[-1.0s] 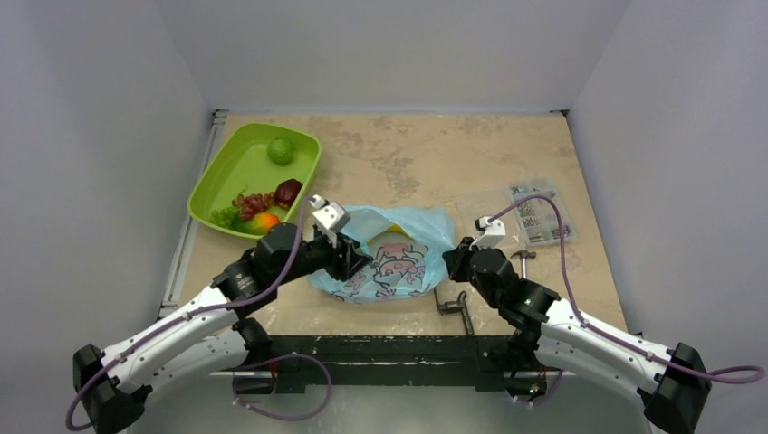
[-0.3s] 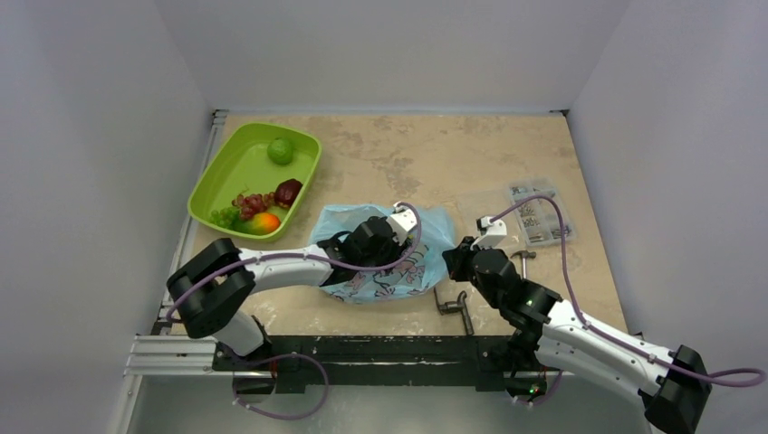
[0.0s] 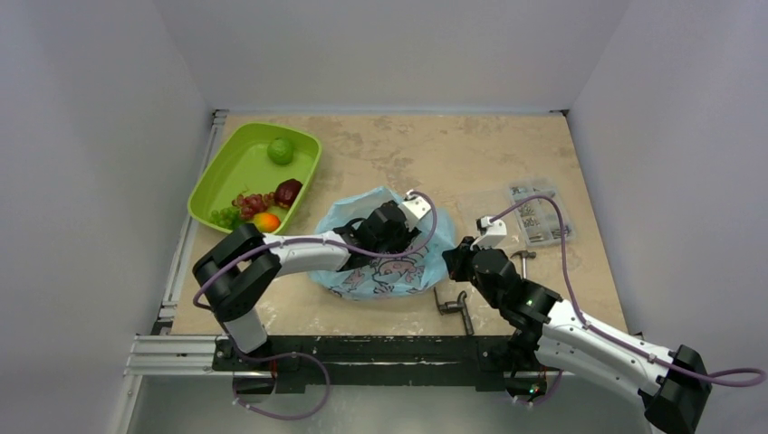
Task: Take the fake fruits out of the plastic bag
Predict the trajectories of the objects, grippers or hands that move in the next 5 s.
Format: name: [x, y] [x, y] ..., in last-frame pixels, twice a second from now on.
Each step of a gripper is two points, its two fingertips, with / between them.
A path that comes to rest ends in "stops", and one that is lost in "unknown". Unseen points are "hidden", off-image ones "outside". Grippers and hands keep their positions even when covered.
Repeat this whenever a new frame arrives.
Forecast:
light blue printed plastic bag: [384, 246] [390, 221] [386, 232] [372, 247] [374, 244] [375, 245] [376, 251] [386, 244] [390, 235] [391, 218] [395, 185]
yellow fake banana: hidden [404, 218] [384, 238] [382, 253] [382, 251] [381, 250] [382, 251] [376, 261] [357, 257] [333, 248] [305, 232]
robot's left gripper: [392, 224]/[405, 237] [391, 207]/[405, 219] [382, 231]/[396, 242] [382, 239]/[398, 248] [381, 230]/[398, 240] [383, 241]/[388, 244] [393, 233]/[401, 237] [380, 260]/[388, 264] [346, 260]/[356, 264] [332, 251]/[342, 255] [297, 237]/[308, 240]
robot's right gripper: [444, 252]/[445, 252] [443, 253]/[444, 253] [443, 253]/[444, 253] [437, 255]/[439, 255] [434, 258]/[436, 258] [434, 258]/[435, 257] [436, 256]/[437, 256] [446, 243]/[448, 243] [444, 222]/[445, 222] [442, 206]/[443, 206] [436, 123]/[445, 125]

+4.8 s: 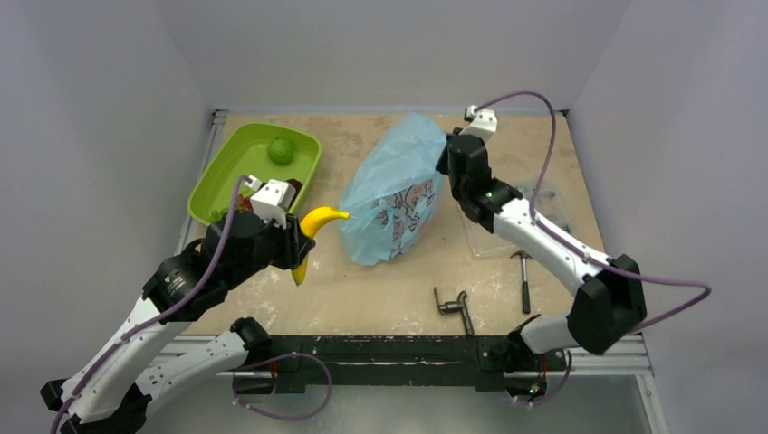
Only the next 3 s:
light blue printed plastic bag: [394, 192] [397, 171] stops
yellow fake banana: [308, 234] [299, 229] [280, 199] [270, 188] [265, 184] [266, 177] [266, 176]
robot's left gripper: [303, 237]/[314, 240] [290, 235]/[301, 237] [268, 212]/[279, 210] [257, 172]/[269, 168] [252, 182]/[285, 172] [276, 173]/[310, 173] [230, 191]/[271, 201]
robot's right gripper: [446, 148]/[448, 148] [426, 133]/[459, 133] [440, 145]/[480, 145] [449, 181]/[488, 180] [452, 199]/[489, 197] [472, 193]/[512, 192] [542, 183]/[583, 190]

